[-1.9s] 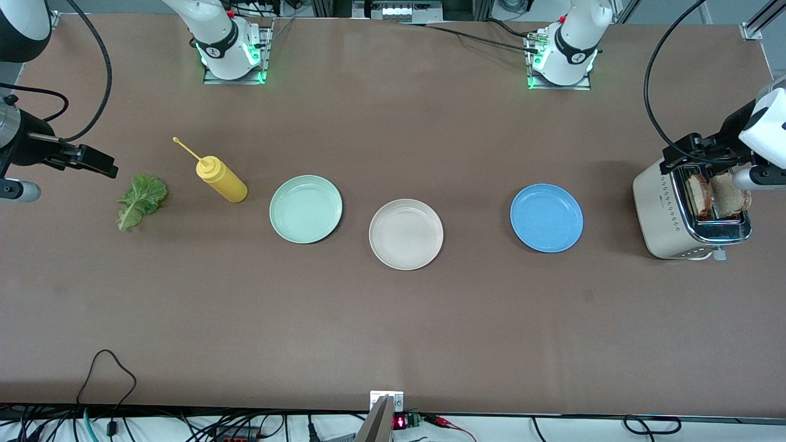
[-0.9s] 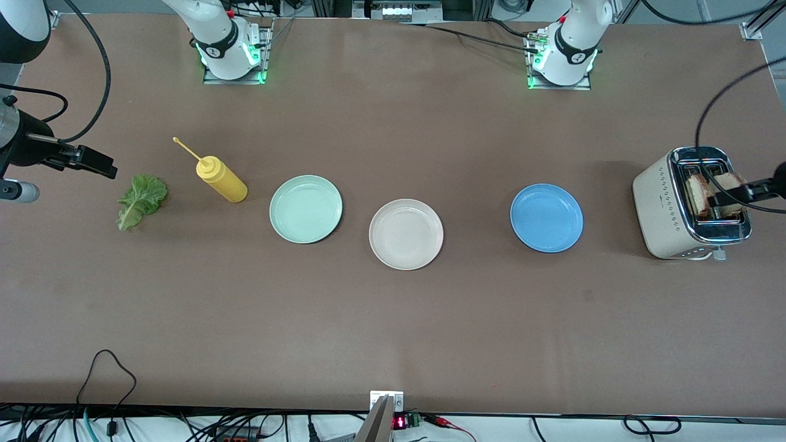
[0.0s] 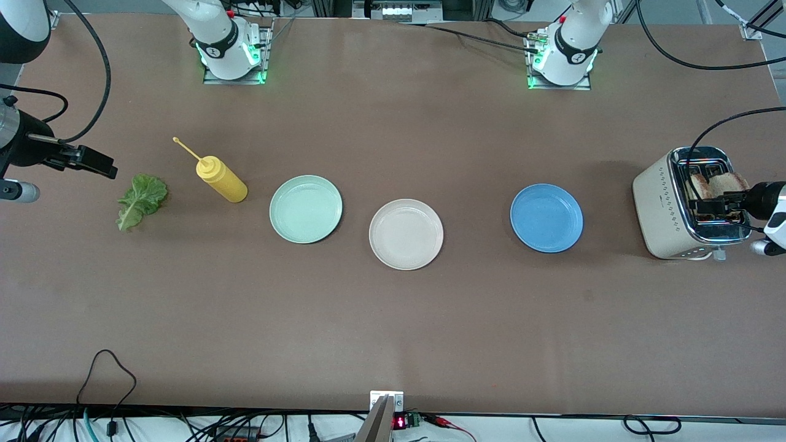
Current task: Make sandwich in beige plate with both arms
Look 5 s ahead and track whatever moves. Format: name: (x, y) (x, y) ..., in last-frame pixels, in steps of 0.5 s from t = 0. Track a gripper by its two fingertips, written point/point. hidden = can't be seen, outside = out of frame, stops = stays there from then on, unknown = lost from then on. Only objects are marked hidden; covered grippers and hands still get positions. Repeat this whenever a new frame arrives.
bread slice: (698, 196) (698, 196) (698, 196) (698, 196) (706, 190) (650, 187) (568, 187) (496, 193) (442, 212) (401, 224) (392, 219)
robot's left gripper: (691, 204)/(724, 197) (685, 195)/(712, 189) (683, 194)/(704, 189) (693, 191)/(696, 190) (705, 181)/(708, 181) (729, 148)/(732, 148) (582, 158)/(585, 159) (504, 166)/(507, 167) (427, 197)/(429, 198) (406, 212)/(409, 212) (395, 205)/(397, 205)

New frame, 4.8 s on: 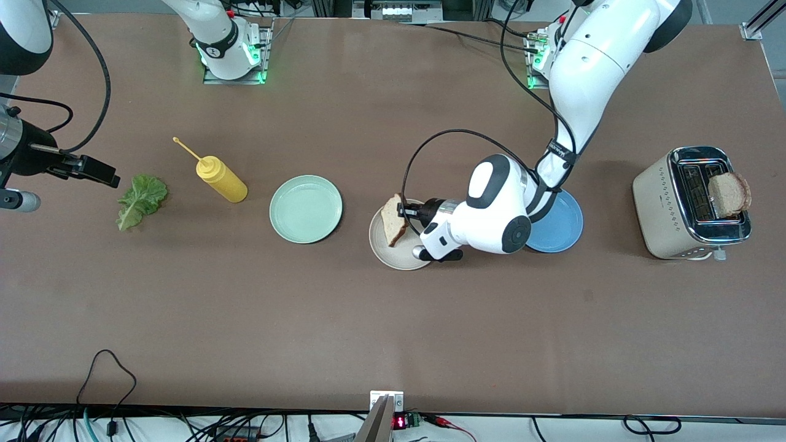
robot's left gripper: (398, 207)/(400, 207) (392, 204)/(394, 204) (393, 209)/(396, 209) (401, 215)/(403, 215) (412, 223)/(415, 224) (409, 222)/(421, 224) (421, 224)/(445, 228) (500, 223)/(530, 229) (596, 236)/(638, 240) (656, 217)/(707, 218) (664, 194)/(715, 193)
robot's right gripper: (71, 177)/(116, 185) (90, 187)/(134, 190) (103, 191)/(141, 177) (101, 177)/(123, 150) (132, 182)/(144, 148) (158, 185)/(165, 151) (184, 193)/(188, 161) (203, 195)/(206, 164) (214, 197)/(217, 166) (221, 197)/(223, 169) (225, 194)/(226, 176)

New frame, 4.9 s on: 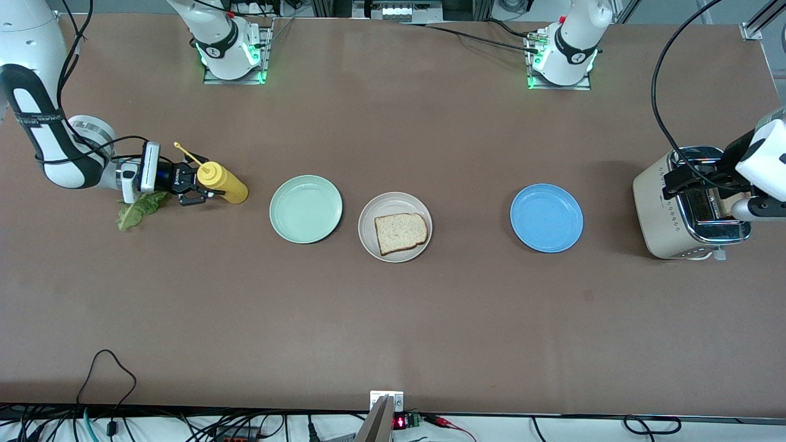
yellow mustard bottle: (222, 182) (221, 193) (238, 198) (287, 198) (325, 196) (352, 198) (345, 206) (316, 216) (263, 211) (219, 195) (211, 194)
robot's left gripper: (666, 195)/(718, 195) (662, 187)/(712, 186) (658, 186)/(708, 186) (653, 186)/(703, 186) (661, 187)/(709, 186) (660, 182)/(709, 182) (659, 172)/(708, 171) (665, 167)/(714, 166) (669, 170)/(719, 168) (670, 167)/(720, 166) (672, 165)/(723, 164)
robot's right gripper: (225, 193)/(227, 175) (223, 205)/(226, 188) (240, 211)/(244, 193) (284, 213)/(290, 195) (314, 205)/(321, 189) (343, 208)/(350, 192) (351, 214)/(357, 200) (318, 229)/(327, 215) (251, 219)/(258, 202) (215, 206)/(218, 189) (217, 206)/(219, 190)

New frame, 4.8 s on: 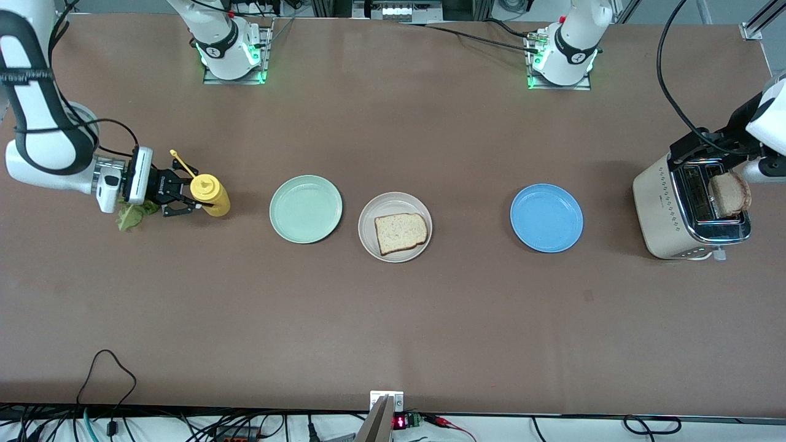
robot's right gripper: (214, 205)/(216, 189) (221, 206)/(223, 190) (219, 209)/(222, 186) (202, 215)/(209, 183) (175, 201)/(181, 169) (142, 198)/(151, 167) (120, 207)/(131, 182) (113, 214)/(129, 199) (101, 207)/(126, 209) (111, 211)/(139, 218) (113, 215)/(141, 222)

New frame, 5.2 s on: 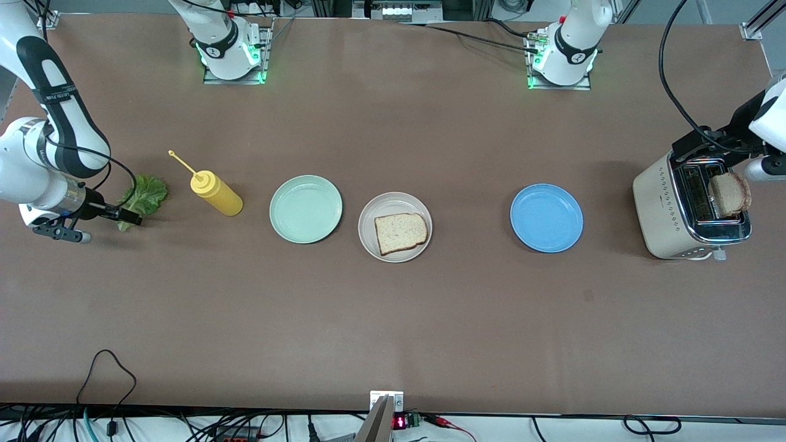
green lettuce leaf: (142, 200) (143, 200) (144, 197) (123, 181) (101, 154) (120, 143) (206, 158) (278, 180) (348, 203) (385, 214) (401, 220)
robot's right gripper: (111, 217)/(139, 223) (117, 219)/(136, 223) (126, 222)/(127, 222) (101, 206)/(103, 206) (80, 179)/(81, 179) (91, 174)/(93, 174) (181, 182)/(183, 183) (250, 202)/(251, 203) (324, 214)/(324, 216) (355, 218)/(356, 220) (372, 222)/(373, 224)

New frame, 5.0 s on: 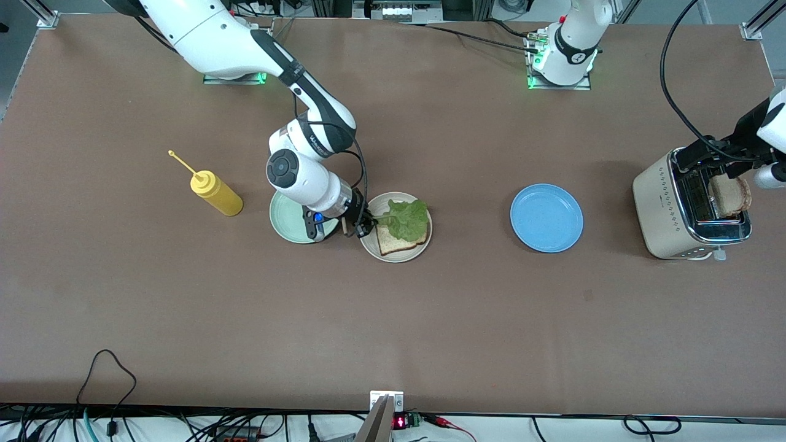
bread slice: (727, 195) (727, 195) (727, 195) (727, 195) (727, 195) (727, 195) (727, 195) (727, 196) (726, 196) (714, 187) (683, 168)
robot's left gripper: (676, 176)/(726, 174) (676, 176)/(725, 175) (676, 176)/(725, 175) (677, 185)/(724, 182) (716, 204)/(755, 196) (745, 216)/(779, 210) (727, 201)/(757, 196) (721, 200)/(746, 196) (729, 199)/(734, 198) (752, 188)/(755, 188) (744, 160)/(749, 160)
robot's right gripper: (373, 223)/(374, 225) (377, 220)/(380, 236) (353, 213)/(361, 244) (266, 195)/(287, 223) (155, 171)/(188, 183) (77, 153)/(120, 154) (68, 159)/(114, 162) (73, 163)/(120, 164) (87, 163)/(134, 163) stops

